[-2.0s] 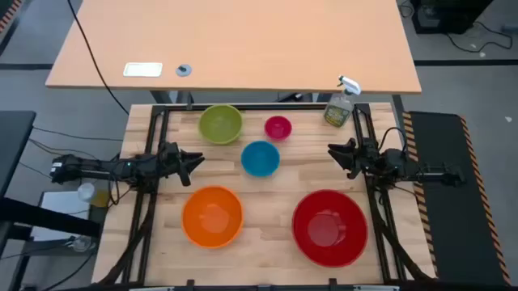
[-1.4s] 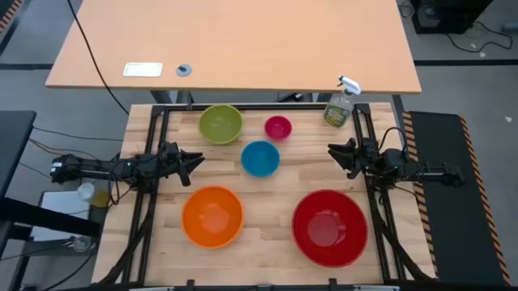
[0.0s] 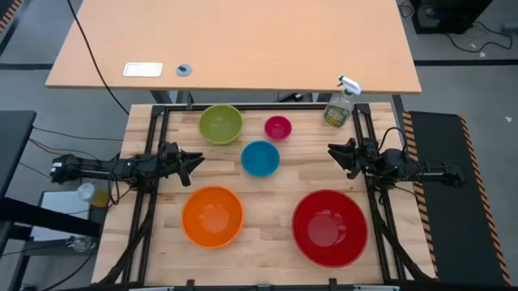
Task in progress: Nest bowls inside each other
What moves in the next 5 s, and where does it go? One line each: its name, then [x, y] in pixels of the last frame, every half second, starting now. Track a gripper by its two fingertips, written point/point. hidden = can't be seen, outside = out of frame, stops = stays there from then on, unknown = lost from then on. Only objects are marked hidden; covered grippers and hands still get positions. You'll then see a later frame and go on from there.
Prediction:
robot's left gripper: [203, 155]/[205, 159] [203, 155]/[205, 159] [199, 145]/[198, 147] [194, 138]/[193, 140] [204, 131]/[206, 134] [213, 148]/[215, 151] [215, 157]/[216, 161] [209, 168]/[209, 173] stops
robot's right gripper: [329, 150]/[328, 145] [329, 150]/[328, 145] [345, 135]/[343, 131] [348, 136]/[343, 133] [319, 141]/[318, 138] [273, 166]/[273, 159] [247, 184]/[248, 177] [228, 203]/[231, 197] [238, 210]/[247, 199] [238, 208]/[246, 198] [241, 191]/[242, 190]

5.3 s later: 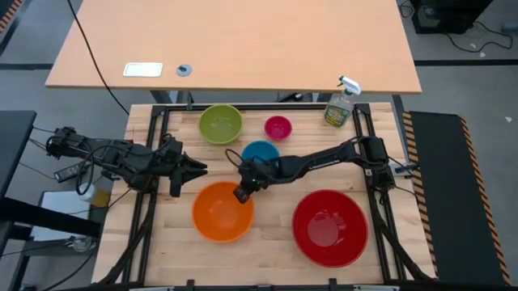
orange bowl: [223, 212] [230, 217] [300, 225] [324, 219] [321, 226] stops
green bowl: [220, 124] [220, 124] [220, 124] [220, 124] [220, 124] [220, 124] [216, 125] [213, 126] [231, 136] [282, 161] [306, 185]
robot's left gripper: [207, 167]/[207, 172] [204, 164]/[204, 169] [210, 158]/[211, 163] [230, 158]/[233, 163] [232, 153]/[236, 156] [220, 147]/[225, 152] [217, 140]/[221, 151] [216, 143]/[218, 151] [223, 146]/[224, 147] [277, 173]/[277, 173] [310, 228]/[310, 228]
robot's right gripper: [239, 186]/[239, 186] [238, 187]/[238, 186] [293, 191]/[293, 191] [318, 191]/[318, 189] [329, 190]/[328, 184] [279, 163]/[279, 156] [269, 158]/[269, 151] [270, 157]/[271, 150] [278, 148]/[280, 141] [305, 121]/[309, 115] [312, 115]/[317, 109]

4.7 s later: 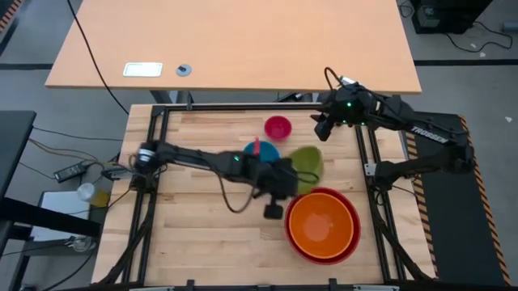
green bowl: [302, 171] [308, 194] [315, 218] [317, 228] stops
blue bowl: [260, 158] [260, 158] [260, 158] [260, 158] [260, 156] [260, 155] [260, 153] [276, 164] [303, 184] [324, 204] [319, 216]
robot's left gripper: [296, 196]/[295, 196] [313, 233]/[312, 236] [304, 219]/[300, 235] [267, 184]/[265, 193] [258, 176]/[256, 185] [262, 160]/[261, 169] [255, 165]/[254, 173] [255, 166]/[255, 166] [276, 171]/[276, 171] [307, 201]/[307, 201] [308, 210]/[305, 219]
robot's right gripper: [311, 116]/[315, 110] [313, 115]/[317, 110] [311, 118]/[316, 113] [309, 123]/[313, 118] [308, 126]/[312, 121] [306, 124]/[310, 119] [306, 124]/[310, 119] [306, 123]/[310, 118] [306, 120]/[310, 114] [308, 117]/[311, 112] [309, 117]/[313, 111]

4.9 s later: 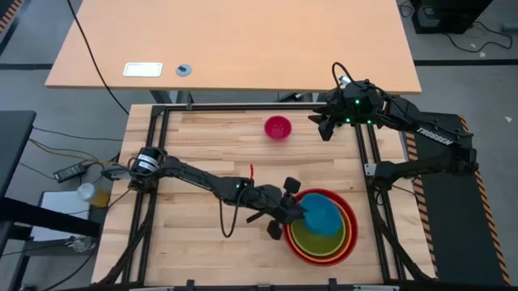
blue bowl: [321, 214] [312, 224] [315, 224] [314, 225] [314, 227] stops
small pink bowl: [278, 128] [278, 128] [278, 128] [278, 128] [281, 129] [301, 150] [311, 187] [311, 223] [310, 227] stops
robot's left gripper: [308, 211]/[306, 216] [293, 182]/[294, 196] [264, 181]/[266, 188] [248, 169]/[251, 175] [248, 173]/[251, 178] [248, 172]/[251, 177] [250, 161]/[253, 166] [251, 164]/[253, 169] [251, 171]/[253, 176] stops
robot's right gripper: [309, 117]/[313, 111] [303, 125]/[307, 120] [282, 141]/[284, 133] [277, 145]/[280, 135] [279, 141]/[279, 141] [291, 155]/[291, 155] [333, 218]/[333, 217] [318, 242]/[318, 242] [315, 243]/[314, 242] [322, 251]/[320, 244] [332, 246]/[329, 236]

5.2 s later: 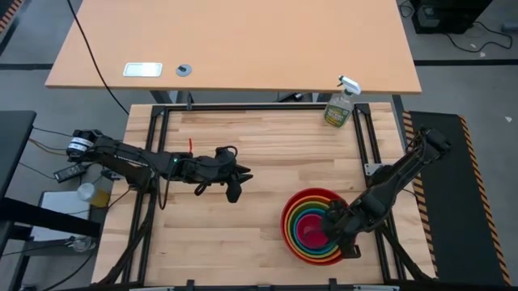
robot's left gripper: [251, 170]/[253, 176] [254, 174]/[256, 178] [228, 158]/[230, 164] [208, 148]/[210, 151] [201, 146]/[202, 148] stops
robot's right gripper: [334, 243]/[332, 234] [311, 221]/[311, 212] [304, 163]/[304, 156] [312, 145]/[311, 141] [318, 149]/[318, 145] [319, 156]/[319, 154] [320, 149]/[320, 147] stops

